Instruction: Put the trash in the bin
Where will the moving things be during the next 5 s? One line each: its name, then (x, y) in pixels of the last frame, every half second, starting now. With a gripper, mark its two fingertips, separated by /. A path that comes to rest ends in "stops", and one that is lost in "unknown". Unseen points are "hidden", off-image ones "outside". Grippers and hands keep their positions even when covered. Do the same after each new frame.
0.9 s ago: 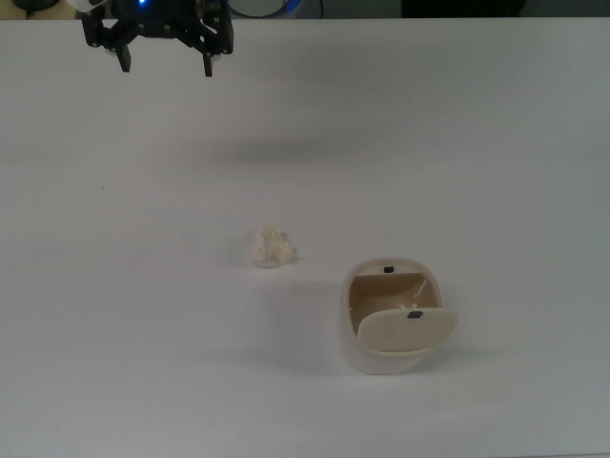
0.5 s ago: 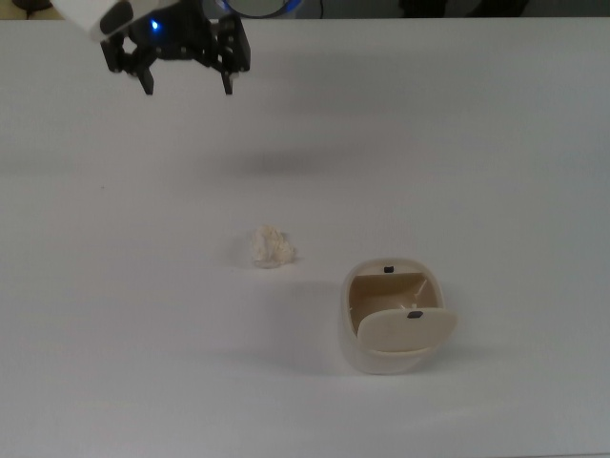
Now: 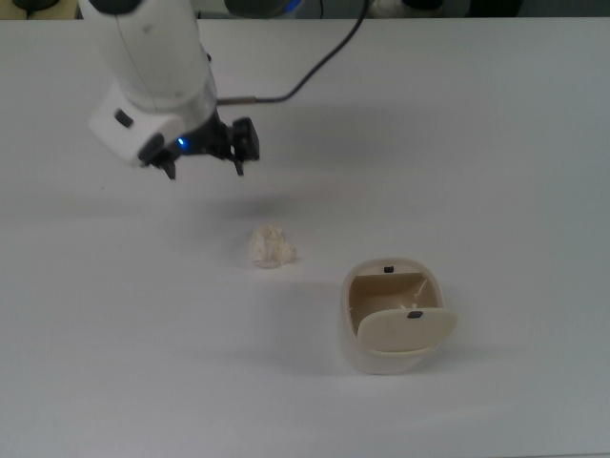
crumpled white paper ball: (273, 247) (273, 247) (269, 249) (264, 251) (319, 256) (382, 286) (376, 312) (373, 318) stops
gripper: (176, 171)/(239, 168) (241, 231)/(288, 227) (249, 248)/(267, 247) (248, 245)/(250, 245) (272, 235)/(274, 235) (370, 282)/(372, 281) (366, 293)/(403, 284) (272, 207)/(343, 197) (193, 100)/(266, 97) (170, 101)/(243, 98) (158, 96)/(231, 95)

